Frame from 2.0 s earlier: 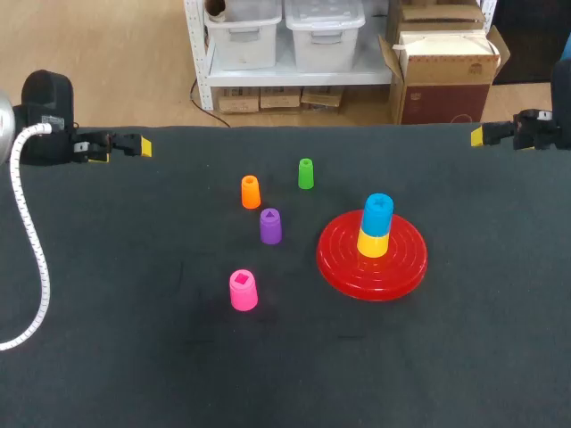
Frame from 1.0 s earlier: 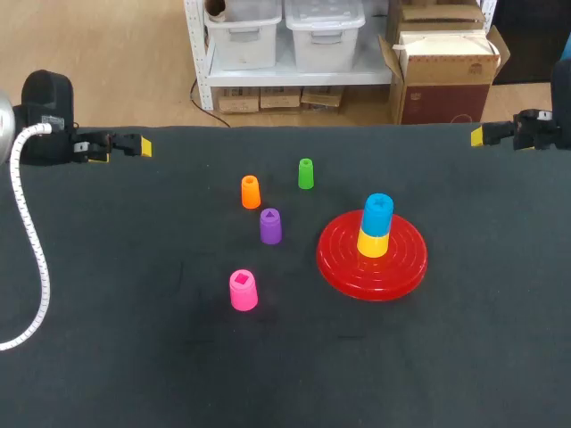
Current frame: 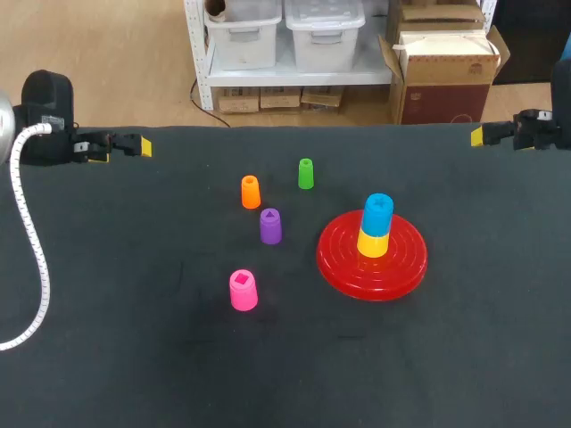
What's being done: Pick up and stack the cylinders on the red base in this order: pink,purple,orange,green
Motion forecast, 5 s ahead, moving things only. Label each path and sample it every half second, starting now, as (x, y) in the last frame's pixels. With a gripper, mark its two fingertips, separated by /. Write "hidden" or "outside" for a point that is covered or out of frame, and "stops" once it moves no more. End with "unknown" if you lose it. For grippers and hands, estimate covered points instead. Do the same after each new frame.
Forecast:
robot's left gripper: (107, 159)/(147, 154) (107, 159)/(147, 154) (99, 149)/(136, 155) (97, 131)/(116, 157) (114, 129)/(112, 167) (132, 136)/(125, 172) (131, 141)/(124, 178) (130, 145)/(124, 183) stops
robot's right gripper: (475, 141)/(515, 144) (475, 141)/(515, 144) (475, 141)/(515, 144) (475, 141)/(515, 144) (475, 141)/(515, 144) (475, 141)/(515, 144) (475, 141)/(515, 144) (475, 141)/(515, 144) (475, 141)/(515, 144) (393, 153)/(431, 142) (308, 199)/(337, 167)

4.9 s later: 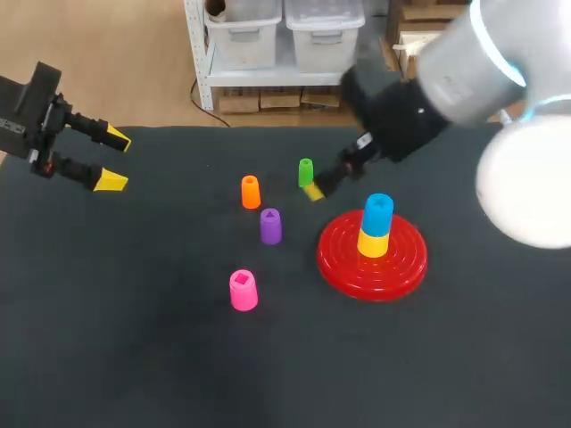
pink cylinder: (244, 291) (244, 291) (244, 291) (244, 291) (244, 291) (244, 291) (244, 291) (244, 291) (251, 278) (269, 245) (334, 213)
robot's right gripper: (312, 193)/(344, 165) (320, 205)/(329, 163) (282, 257)/(268, 214) (263, 284)/(240, 249) (251, 294)/(236, 254) (247, 300)/(235, 259) (246, 303)/(238, 261) (242, 299)/(238, 264) (241, 291)/(240, 273) (258, 251)/(258, 232) (332, 207)/(336, 190)

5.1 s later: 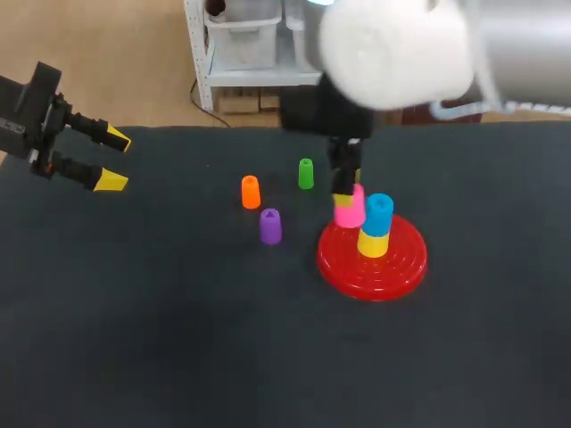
pink cylinder: (349, 206) (387, 181) (383, 186) (380, 192) (379, 199) (379, 203) (380, 199) stops
robot's right gripper: (347, 202)/(351, 187) (384, 178)/(389, 163) (376, 182)/(381, 168) (380, 185)/(386, 171) (377, 199)/(381, 184) (376, 204)/(382, 190) (375, 219)/(390, 188) (354, 186)/(360, 144) (285, 194)/(286, 159) (266, 222)/(269, 189) (269, 235)/(275, 201)

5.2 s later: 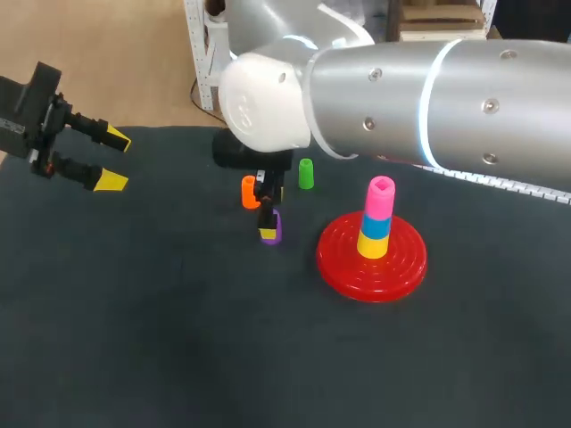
purple cylinder: (270, 226) (270, 226) (270, 226) (270, 229) (271, 229) (271, 227) (271, 227) (271, 227) (272, 216) (275, 199) (292, 193)
robot's right gripper: (269, 236)/(275, 203) (265, 234)/(272, 202) (268, 227)/(272, 209) (269, 219)/(271, 213) (274, 209)/(275, 204) (271, 222)/(276, 193) (269, 230)/(274, 195) (269, 224)/(272, 208) (270, 212)/(272, 199) (276, 188)/(277, 176) (287, 190)/(287, 177)

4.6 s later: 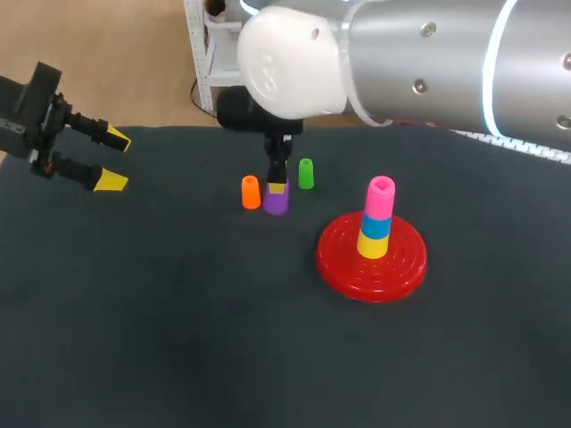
purple cylinder: (277, 196) (295, 192) (334, 174) (373, 157) (386, 163) (389, 179) (385, 174) (383, 175) (378, 175) (382, 172) (384, 171)
robot's right gripper: (277, 190)/(278, 177) (296, 185)/(295, 172) (346, 163)/(345, 149) (378, 145)/(377, 130) (393, 160)/(392, 145) (390, 174)/(388, 159) (386, 169)/(386, 154) (386, 171)/(387, 156) (378, 172)/(378, 158) (370, 181)/(367, 146) (335, 184)/(321, 144)

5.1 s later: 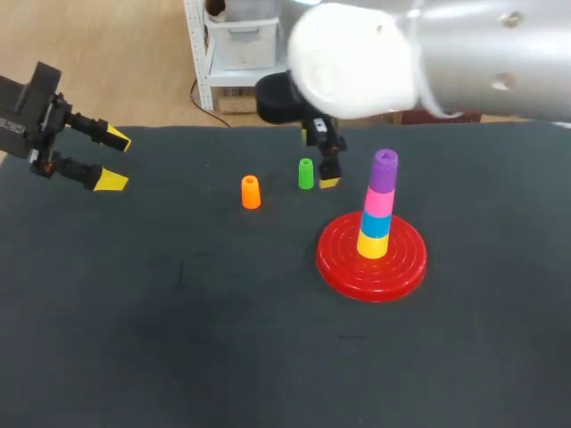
orange cylinder: (251, 192) (251, 192) (251, 192) (251, 192) (251, 192) (251, 192) (269, 174) (311, 128) (354, 100) (378, 126) (385, 135)
robot's right gripper: (325, 183)/(310, 144) (277, 185)/(264, 151) (264, 185)/(251, 154) (259, 195)/(247, 162) (257, 195)/(244, 162) (257, 195)/(250, 176) (256, 179)/(254, 169) (298, 95)/(295, 84) (362, 94)/(361, 85) (386, 120)/(386, 112) (394, 129)/(394, 118)

